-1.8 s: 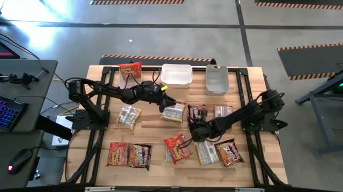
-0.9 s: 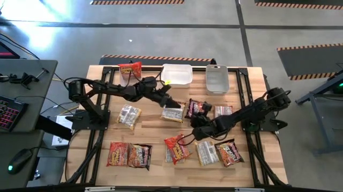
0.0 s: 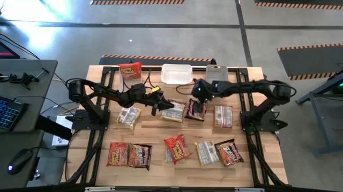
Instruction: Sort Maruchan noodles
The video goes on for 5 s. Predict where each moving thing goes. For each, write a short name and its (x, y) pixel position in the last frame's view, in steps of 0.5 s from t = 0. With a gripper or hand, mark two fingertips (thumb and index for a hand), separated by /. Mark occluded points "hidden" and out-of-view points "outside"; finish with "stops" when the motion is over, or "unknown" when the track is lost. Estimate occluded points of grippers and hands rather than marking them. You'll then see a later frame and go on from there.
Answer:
dark purple noodle packet: (196, 110) (196, 110) (195, 110) (193, 109) (188, 104) (186, 102) (186, 102) (185, 99) (178, 84) (167, 70) (165, 73)
robot's left gripper: (174, 106)/(174, 107) (174, 106)/(174, 107) (174, 106)/(174, 107) (173, 101)/(173, 102) (179, 100)/(180, 106) (181, 96)/(182, 102) (184, 96)/(185, 102) (184, 96)/(185, 98) (174, 78)/(175, 79) (166, 65)/(168, 66) (161, 67)/(163, 68)
robot's right gripper: (192, 105)/(195, 98) (191, 107)/(193, 102) (190, 106)/(190, 105) (189, 102)/(189, 102) (188, 97)/(188, 97) (186, 95)/(186, 95) (185, 94)/(185, 94) (184, 93)/(184, 93) (197, 81)/(198, 77) (200, 82)/(200, 82) (199, 83)/(199, 83)

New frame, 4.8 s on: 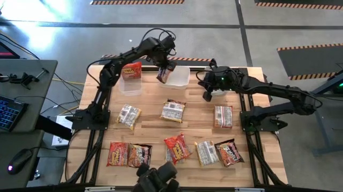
robot's left gripper: (163, 67)/(165, 68) (159, 66)/(162, 67) (158, 64)/(162, 67) (171, 60)/(173, 62) (184, 71)/(185, 72) (173, 88)/(173, 89) (166, 110)/(166, 111) (152, 115)/(153, 116) (158, 114)/(161, 118) (162, 115)/(164, 118) (169, 109)/(169, 109)
robot's right gripper: (199, 83)/(199, 83) (199, 83)/(199, 83) (199, 84)/(199, 84) (198, 88)/(198, 88) (196, 90)/(196, 90) (193, 92)/(193, 92) (190, 95)/(190, 95) (189, 89)/(189, 89) stops

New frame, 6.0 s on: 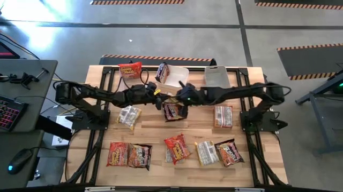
yellow noodle packet: (171, 99) (170, 99) (173, 94) (195, 80) (216, 68) stops
hand on the right: outside outside outside outside outside outside (242, 175)/(245, 168) (241, 170)/(245, 164) (241, 168)/(245, 162) (251, 178)/(254, 168) outside
robot's right gripper: (175, 105)/(178, 96) (173, 101)/(175, 97) (175, 99)/(176, 96) (197, 80)/(197, 77) (217, 70)/(217, 68) (217, 71)/(216, 69) (216, 72)/(215, 70) (216, 71)/(216, 67) (217, 70)/(218, 64) (217, 61)/(219, 54) (211, 60)/(212, 58)

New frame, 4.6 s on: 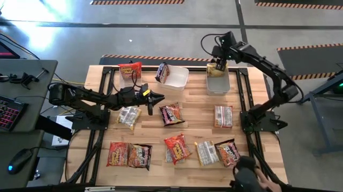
red noodle packet: (177, 148) (177, 148) (177, 148) (177, 148) (177, 148) (177, 149) (177, 149) (177, 149) (178, 148) (180, 145) (178, 139)
robot's left gripper: (164, 96)/(165, 98) (163, 93)/(163, 93) (155, 96)/(155, 96) (163, 126)/(163, 127) (168, 136)/(167, 140) (166, 139)/(164, 144) (164, 141)/(162, 147) (164, 141)/(163, 146) (167, 143)/(166, 147) (170, 136)/(170, 136) (175, 130)/(175, 130)
robot's right gripper: (217, 59)/(220, 52) (210, 62)/(211, 61) (201, 74)/(201, 74) (196, 86)/(196, 86) (195, 87)/(195, 87) (195, 87)/(195, 87) (195, 87)/(195, 87) (195, 87)/(195, 87) (195, 87)/(195, 87) (193, 101)/(193, 97) (186, 119)/(182, 112)

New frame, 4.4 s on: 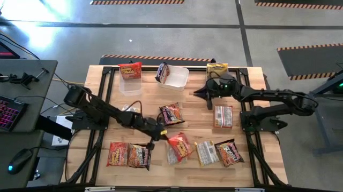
red noodle packet: (180, 146) (179, 141) (177, 135) (176, 132) (176, 133) (175, 129) (167, 115) (165, 108) (160, 102) (150, 91) (140, 81)
robot's left gripper: (168, 139)/(168, 139) (174, 130)/(174, 130) (176, 130)/(176, 130) (176, 129)/(176, 129) (177, 128)/(177, 128) (169, 119)/(169, 120) (164, 110)/(165, 118) (156, 102)/(159, 111) (162, 103)/(164, 112) (162, 107)/(162, 110) (142, 86)/(143, 89)
robot's right gripper: (194, 95)/(194, 93) (188, 117)/(184, 109) (181, 125)/(173, 119) (180, 132)/(172, 126) (179, 134)/(174, 130) (178, 131)/(175, 128) (169, 113)/(168, 110) (167, 111)/(166, 107) (165, 109)/(164, 106) (165, 108)/(164, 103) (170, 97)/(170, 91)

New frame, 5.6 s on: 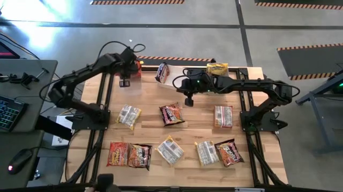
red noodle packet: (129, 69) (128, 70) (132, 69) (132, 70) (132, 71) (132, 73) (131, 74) (131, 76) (132, 78) stops
hand on the left: (98, 191)/(93, 188) (99, 188)/(95, 182) outside outside outside (99, 185)/(95, 178) (100, 182)/(96, 173) outside outside outside outside
robot's left gripper: (128, 71)/(128, 74) (128, 71)/(128, 74) (134, 69)/(134, 72) (133, 71)/(133, 73) (133, 71)/(133, 74) (131, 69)/(133, 74) (129, 65)/(131, 71) (127, 62)/(130, 67) (128, 78)/(129, 78) (128, 80)/(128, 80) (130, 77)/(130, 77)

